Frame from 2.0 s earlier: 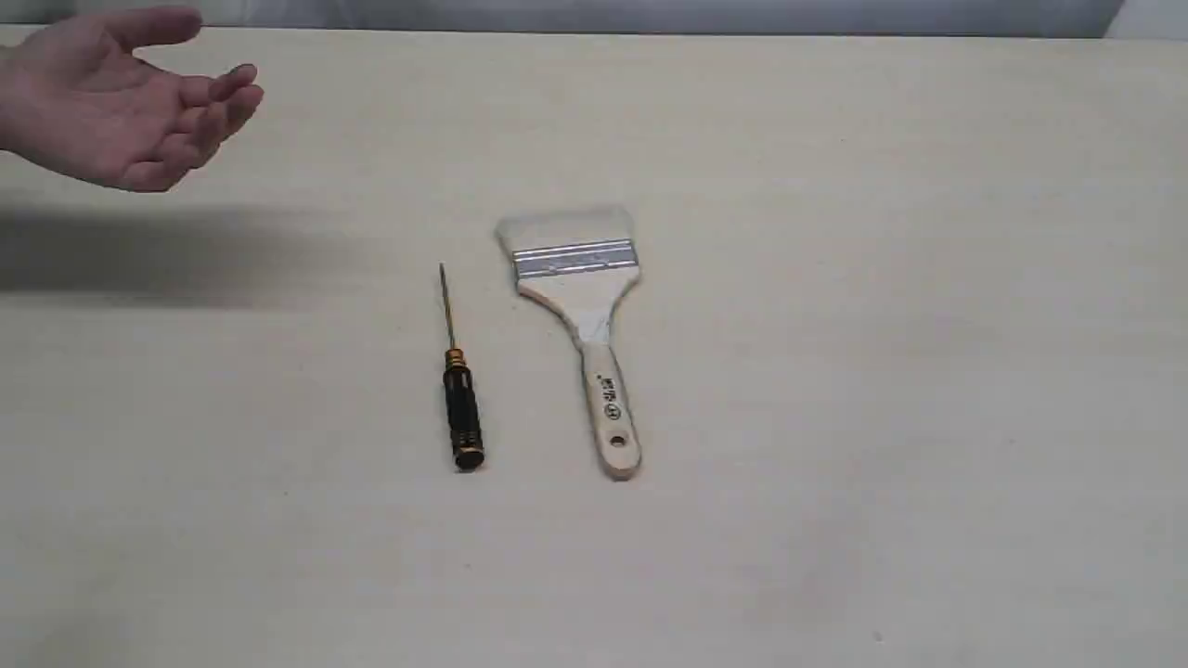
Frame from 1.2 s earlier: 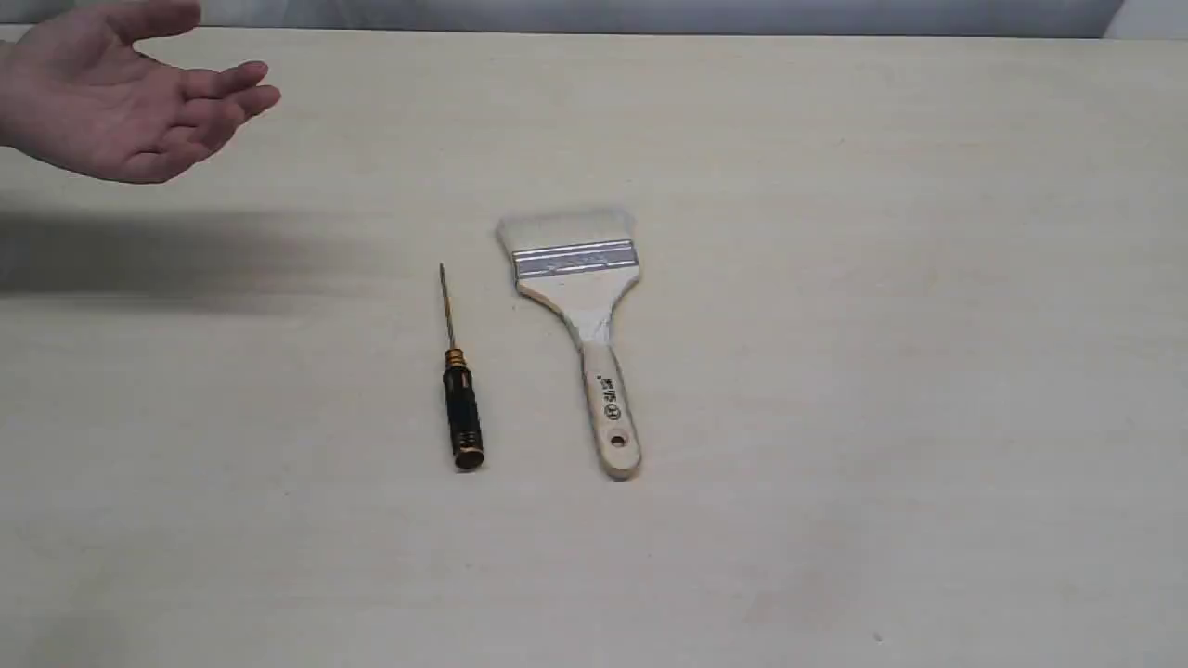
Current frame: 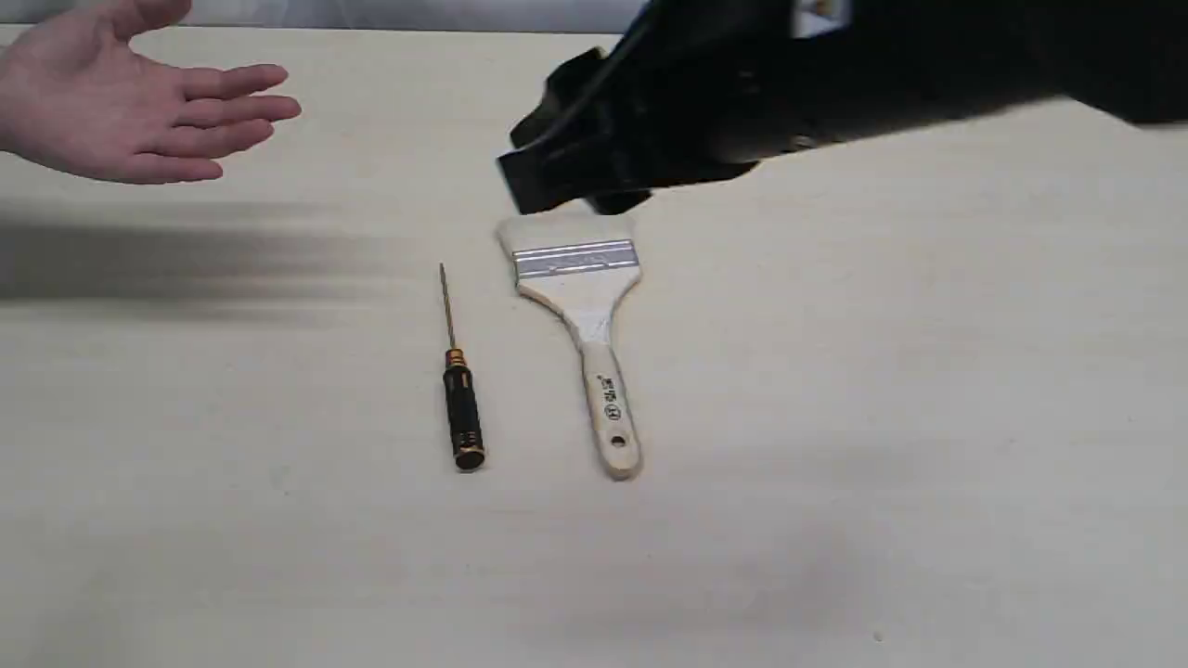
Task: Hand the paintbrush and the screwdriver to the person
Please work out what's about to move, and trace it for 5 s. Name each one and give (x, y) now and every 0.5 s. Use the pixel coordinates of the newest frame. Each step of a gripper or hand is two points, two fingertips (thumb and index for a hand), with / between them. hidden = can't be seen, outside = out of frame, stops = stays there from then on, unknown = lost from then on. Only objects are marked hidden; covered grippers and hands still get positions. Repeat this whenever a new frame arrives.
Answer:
wide paintbrush with wooden handle: (585, 330) (582, 330) (579, 329) (575, 328) (399, 177) (223, 26) hidden hidden hidden hidden hidden
black and gold screwdriver: (457, 373) (457, 373) (457, 373) (457, 373) (457, 373) (457, 373) (457, 373) (457, 373) (457, 373) (457, 373) (374, 327)
human hand: (187, 4)/(284, 74) (190, 4)/(286, 73) (192, 5)/(288, 72) (195, 6)/(290, 71) (201, 7)/(309, 74) (208, 9)/(329, 78) outside outside outside (260, 0)/(381, 41) (257, 3)/(374, 48)
robot's right gripper: (510, 163)/(601, 119) (561, 291)/(634, 249) (554, 364)/(624, 334) (564, 345)/(605, 331) (471, 193)/(519, 172) (170, 12)/outside (181, 147)/(264, 101) (316, 29)/outside (376, 223)/(456, 170) (423, 402)/(485, 351) (428, 426)/(453, 407)

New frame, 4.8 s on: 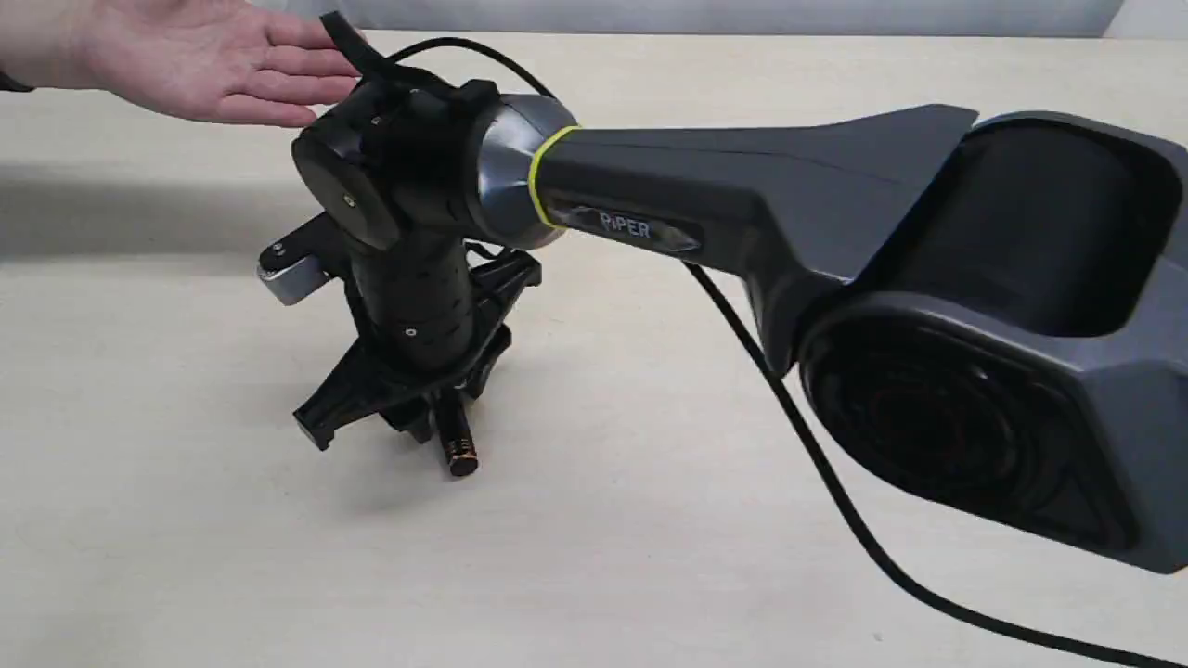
black and gold screwdriver: (442, 379) (273, 251) (145, 145) (181, 125) hidden hidden hidden hidden hidden hidden hidden
human hand: (260, 0)/(377, 37) (252, 8)/(370, 64) (243, 21)/(358, 94) (233, 49)/(329, 140) outside outside outside outside outside outside outside
robot's right gripper: (418, 436)/(473, 392) (397, 442)/(422, 421) (68, 124)/(111, 101) (212, 141)/(257, 119) (287, 13)/(295, 8) outside outside outside outside outside outside

